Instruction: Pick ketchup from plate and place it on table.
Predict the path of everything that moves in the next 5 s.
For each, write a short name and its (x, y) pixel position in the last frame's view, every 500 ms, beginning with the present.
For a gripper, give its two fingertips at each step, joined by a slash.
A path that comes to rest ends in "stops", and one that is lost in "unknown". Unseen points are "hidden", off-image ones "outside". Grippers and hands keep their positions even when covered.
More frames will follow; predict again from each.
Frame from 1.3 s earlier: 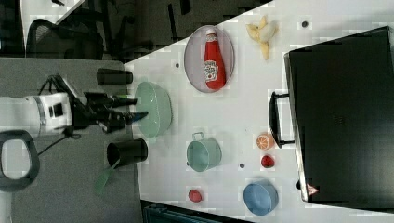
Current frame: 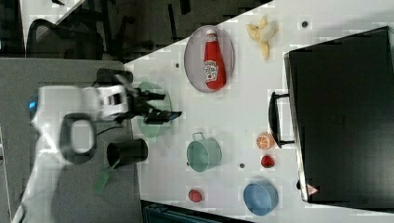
red ketchup bottle: (214, 60) (214, 60) (213, 60) (210, 57) (209, 53) (208, 50) (194, 54) (152, 50) (157, 63) (189, 87) (221, 110)
robot gripper: (182, 113)/(166, 97) (199, 101)/(185, 92) (216, 89)/(204, 86) (218, 74)/(207, 73) (221, 66)/(210, 66) (224, 64)/(212, 64) (210, 69)/(199, 69) (172, 70)/(160, 70) (177, 85)/(165, 85) (206, 108)/(194, 106) (235, 131)/(223, 128)

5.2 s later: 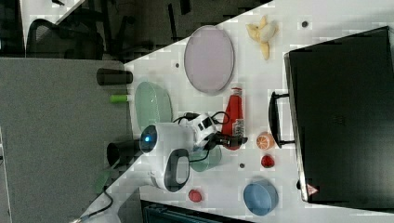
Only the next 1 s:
robot gripper: (247, 140)/(235, 136) (211, 140)/(196, 129) (175, 140)/(156, 122)

